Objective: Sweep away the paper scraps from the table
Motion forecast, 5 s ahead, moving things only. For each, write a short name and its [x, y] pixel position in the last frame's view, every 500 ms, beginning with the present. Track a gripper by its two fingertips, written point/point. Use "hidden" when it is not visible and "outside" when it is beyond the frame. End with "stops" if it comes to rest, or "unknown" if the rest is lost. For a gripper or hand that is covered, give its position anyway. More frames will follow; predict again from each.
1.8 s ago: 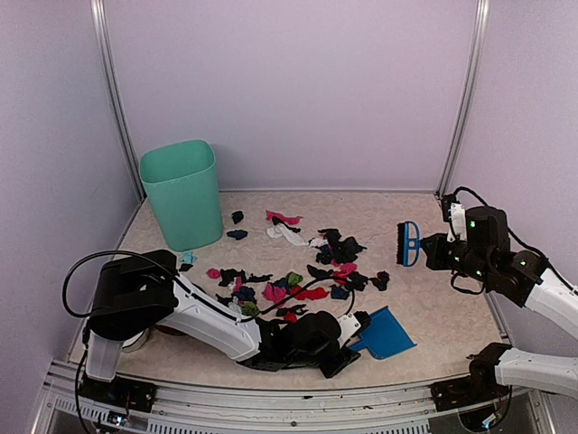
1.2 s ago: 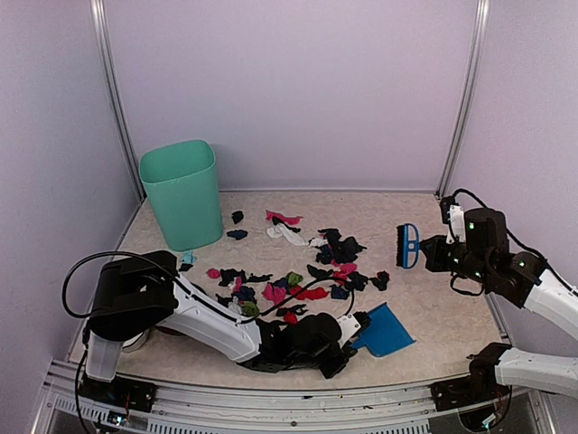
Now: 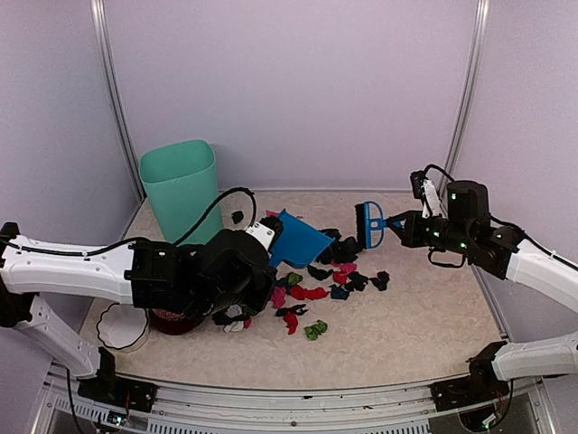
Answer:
blue dustpan: [295, 241] [213, 191] [180, 180] [176, 183] [177, 184] [174, 184] [169, 184] [165, 180] stops
blue hand brush: [373, 224] [304, 250] [248, 282] [241, 296] [255, 299] [282, 269] [235, 241] [207, 247] [190, 245] [202, 253] [233, 255]
multicoloured paper scraps: [294, 273] [294, 273] [294, 273] [294, 273] [295, 273] [303, 272] stops
robot's left gripper: [267, 269]/[273, 273] [187, 213]/[194, 214] [160, 206]/[166, 206] [161, 212]/[167, 212] [161, 212]/[167, 212] [159, 212]/[164, 212] [153, 209]/[158, 209] [150, 208]/[156, 207] stops
robot's right gripper: [389, 221]/[390, 221] [324, 245]/[324, 245] [256, 275]/[257, 275] [242, 294]/[243, 294] [276, 290]/[277, 290] [297, 257]/[298, 258] [247, 237]/[248, 237] [219, 239]/[220, 239] [204, 241]/[205, 242] [208, 253]/[209, 253] [236, 255]/[237, 255]

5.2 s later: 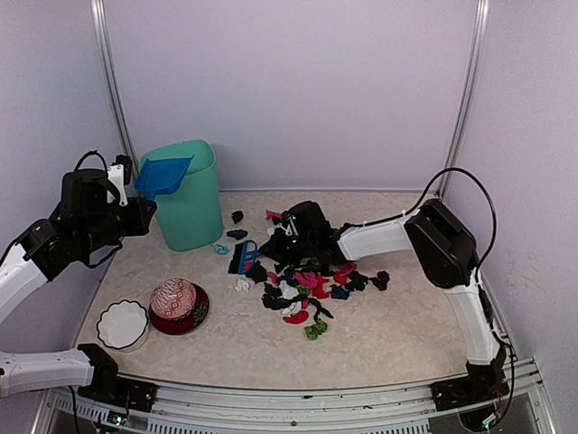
blue hand brush: [247, 257] [278, 230] [276, 171] [264, 181] [250, 197] [244, 222] [249, 247] [251, 250] [235, 244] [215, 254] [229, 270]
robot's right gripper: [263, 251]/[264, 252] [293, 228]/[294, 229] [286, 172]/[287, 172] [271, 182]/[271, 181] [256, 199]/[256, 198] [250, 227]/[250, 226] [259, 251]/[258, 250] [269, 257]/[269, 256] [239, 240]/[238, 238] [222, 258]/[222, 257] [234, 272]/[234, 271]

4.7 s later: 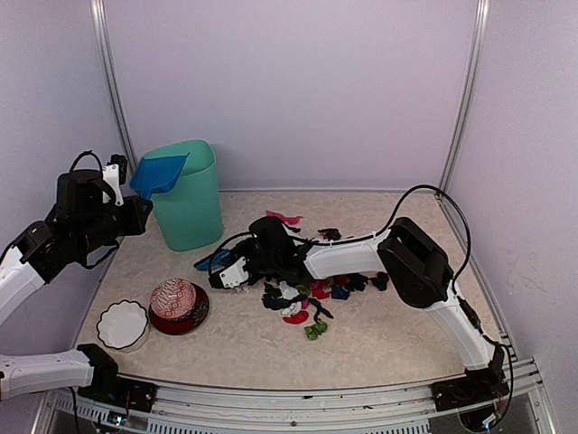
blue hand brush: [216, 260] [242, 279] [255, 261] [269, 242] [282, 223] [294, 242] [289, 244] [249, 223] [252, 235] [259, 250] [266, 264]
robot's right gripper: [225, 265]/[224, 264] [251, 281]/[251, 280] [274, 257]/[273, 256] [283, 203]/[283, 201] [283, 221]/[283, 220] [292, 244]/[292, 243] [299, 247]/[299, 246] [263, 224]/[264, 223] [237, 245]/[238, 245] [237, 253]/[237, 253] [275, 261]/[276, 262]

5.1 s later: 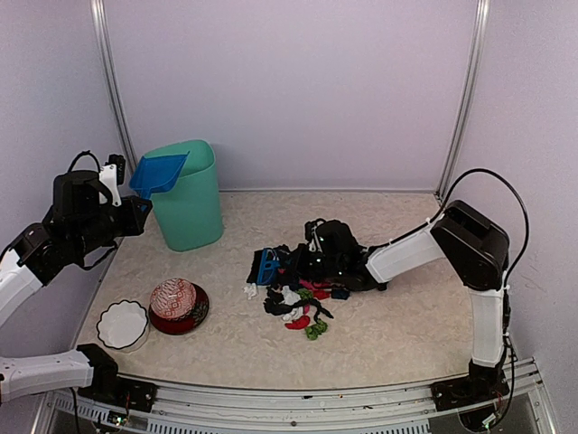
blue dustpan: [156, 175] [157, 175] [158, 175] [159, 175] [160, 176] [161, 176] [161, 176] [162, 178] [164, 179] [199, 190] [244, 225]
blue hand brush: [267, 267] [312, 257] [289, 249] [249, 286] [277, 290] [326, 267] [324, 258] [332, 266] [340, 274] [369, 244] [399, 228]
multicoloured paper scraps: [316, 279] [334, 278] [334, 278] [334, 278] [338, 277] [346, 272] [346, 272] [348, 270] stops
robot's left gripper: [143, 205]/[149, 204] [144, 206]/[150, 205] [145, 206]/[150, 205] [145, 206]/[150, 205] [146, 206]/[151, 205] [146, 206]/[151, 206] [147, 207]/[152, 206] [147, 207]/[153, 206] [150, 209]/[155, 208] [165, 195]/[170, 194] [222, 250]/[227, 252]
robot's right gripper: [283, 262]/[284, 262] [335, 251]/[335, 252] [306, 240]/[306, 240] [262, 280]/[263, 280] [292, 282]/[293, 282] [339, 260]/[340, 260] [342, 256]/[342, 256] [324, 313]/[325, 313] [346, 276]/[347, 276] [371, 216]/[372, 215] [409, 225]/[410, 225]

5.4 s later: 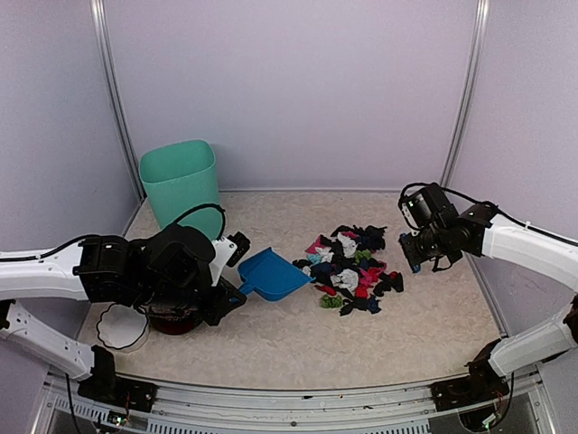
blue dustpan: [269, 276] [279, 314] [292, 330] [302, 328] [307, 326] [306, 322] [304, 320] [300, 318] [298, 316] [296, 315] [296, 312]
blue hand brush: [410, 252] [403, 263] [396, 275] [376, 282] [355, 292] [335, 303] [339, 280] [324, 270] [319, 284] [317, 292] [328, 275]
multicoloured paper scraps: [350, 269] [350, 269] [350, 269] [341, 270] [332, 273] [321, 276] [320, 277] [319, 277] [317, 280] stops
robot's left gripper: [238, 296]/[243, 300] [247, 329]/[252, 333] [263, 342]/[267, 347] [276, 343]/[280, 347] [280, 338]/[285, 342] [276, 336]/[281, 340] [276, 336]/[280, 339] [273, 335]/[278, 338] [269, 333]/[274, 336] stops
robot's right gripper: [414, 245]/[415, 245] [408, 255]/[409, 254] [400, 266]/[401, 266] [381, 276]/[382, 275] [360, 286]/[361, 285] [338, 300]/[339, 299] [352, 267]/[352, 266] [335, 262]/[336, 261] [332, 281]/[333, 280] [326, 295]/[326, 294] [338, 271]/[339, 269]

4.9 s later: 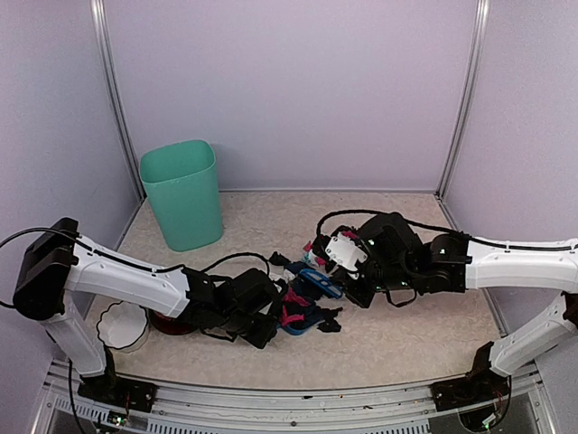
blue dustpan: [296, 313] [295, 309] [293, 298] [283, 268] [265, 231] [246, 191] [232, 161] [218, 144] [195, 137] [189, 144] [185, 149]
blue hand brush: [321, 284] [344, 256] [370, 252] [376, 252] [377, 252] [376, 251] [374, 251] stops
multicoloured paper scraps: [314, 280] [315, 278] [315, 272] [311, 264] [305, 257] [301, 250] [299, 245] [296, 242] [293, 241] stops
robot's left gripper: [268, 330]/[273, 333] [269, 326]/[274, 329] [265, 317]/[270, 320] [259, 290]/[265, 292] [243, 252]/[248, 254] [223, 215]/[229, 216] [210, 186]/[216, 186] [195, 153]/[201, 153] [176, 153]/[181, 152] [168, 173]/[171, 170] [169, 172]/[170, 167]
robot's right gripper: [332, 280]/[333, 279] [358, 256]/[359, 255] [383, 250]/[384, 249] stops

